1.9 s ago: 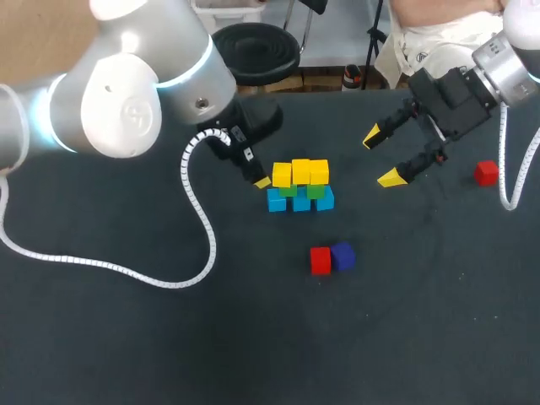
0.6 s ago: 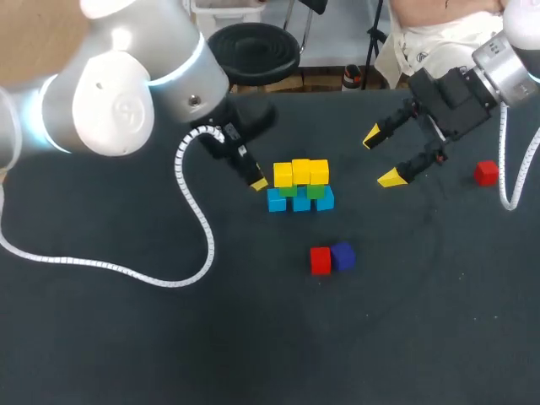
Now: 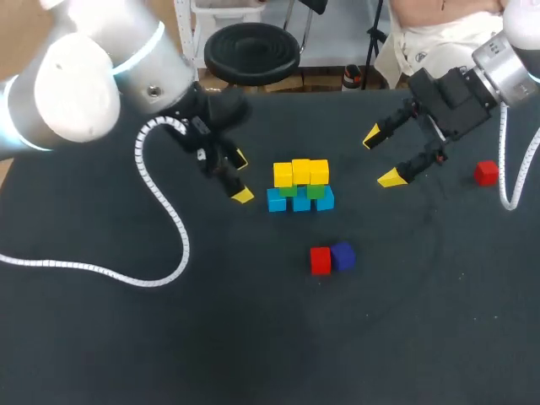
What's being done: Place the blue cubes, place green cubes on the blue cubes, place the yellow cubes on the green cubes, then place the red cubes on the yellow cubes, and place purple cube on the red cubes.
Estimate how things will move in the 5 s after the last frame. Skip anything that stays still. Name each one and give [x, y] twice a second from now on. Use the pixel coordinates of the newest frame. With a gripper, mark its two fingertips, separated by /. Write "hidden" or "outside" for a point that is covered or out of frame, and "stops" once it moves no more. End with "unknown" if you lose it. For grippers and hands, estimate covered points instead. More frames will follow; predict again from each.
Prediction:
robot's left gripper: [243, 167]/[248, 197] [233, 155]/[237, 183] [221, 127]/[223, 153] [220, 125]/[222, 151] [215, 119]/[216, 147] stops
robot's right gripper: [381, 182]/[367, 146] [381, 182]/[367, 146] [381, 182]/[367, 146] [381, 182]/[367, 146] [381, 182]/[367, 146] [388, 182]/[376, 147] [465, 199]/[446, 160] [490, 210]/[475, 169] [491, 210]/[476, 169] [529, 181]/[504, 138] [535, 197]/[510, 159]

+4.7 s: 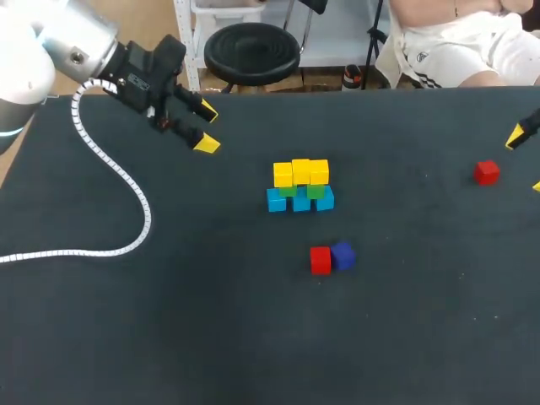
robot's right gripper: [535, 187]/[510, 148] [530, 200]/[507, 161] [519, 188]/[498, 149] [511, 186]/[489, 151] [504, 185]/[488, 159] [508, 190]/[487, 158] [504, 192]/[482, 159] [508, 190]/[487, 158] [507, 190]/[489, 158] [504, 186]/[486, 155] [502, 187]/[484, 158]

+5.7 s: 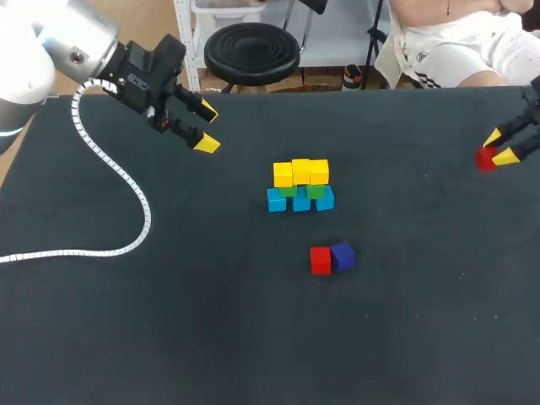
red cube: [487, 159] [474, 132] [463, 121] [450, 118] [417, 110] [387, 115] [367, 125] [352, 124] [331, 138] [315, 158] [313, 160]
robot's right gripper: [492, 159]/[486, 148] [476, 127]/[469, 115] [469, 124]/[462, 112] [469, 125]/[462, 112] [427, 115]/[418, 102] [397, 123]/[390, 111] [367, 127]/[358, 116] [354, 124]/[345, 113] [328, 142]/[321, 131] [319, 157]/[313, 148] [316, 164]/[311, 154]

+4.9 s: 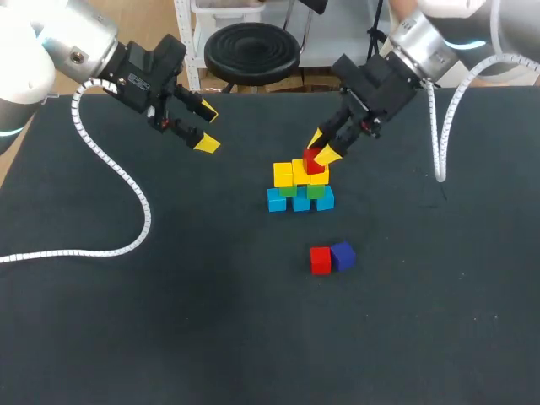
robot's right gripper: [317, 162]/[312, 153] [315, 158]/[311, 147] [313, 158]/[309, 148] [313, 155]/[310, 145] [317, 157]/[314, 147] [316, 161]/[314, 151] [315, 161]/[312, 151] [313, 160]/[311, 149] [316, 164]/[310, 138] [317, 153]/[313, 139] [311, 165]/[310, 164]

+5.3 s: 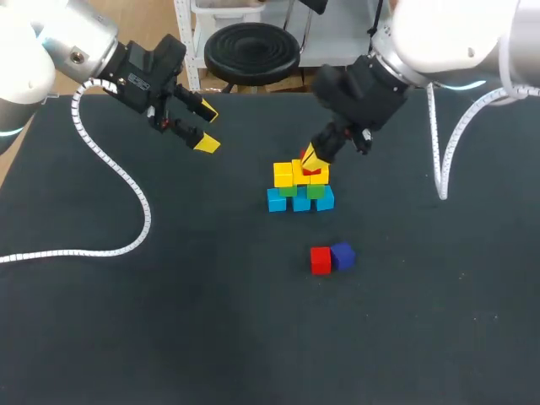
robot's right gripper: [307, 167]/[307, 167] [303, 168]/[303, 168] [304, 168]/[304, 168] [309, 185]/[309, 185] [317, 189]/[317, 189] [316, 191]/[315, 190] [314, 187]/[314, 186] [311, 184]/[311, 184] [310, 181]/[310, 181] [309, 179]/[309, 178] [310, 176]/[310, 175]

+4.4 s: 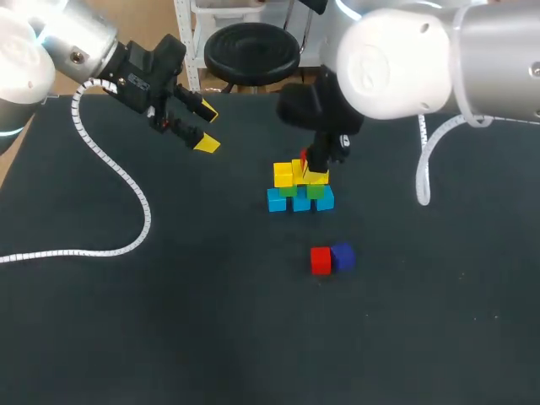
robot's right gripper: [309, 179]/[309, 179] [310, 177]/[310, 176] [311, 174]/[311, 173] [311, 170]/[311, 170] [304, 167]/[303, 167] [295, 158]/[295, 158] [287, 150]/[287, 150] [290, 150]/[290, 149] [292, 147]/[292, 146] [310, 129]/[310, 129] [361, 149]/[355, 141]

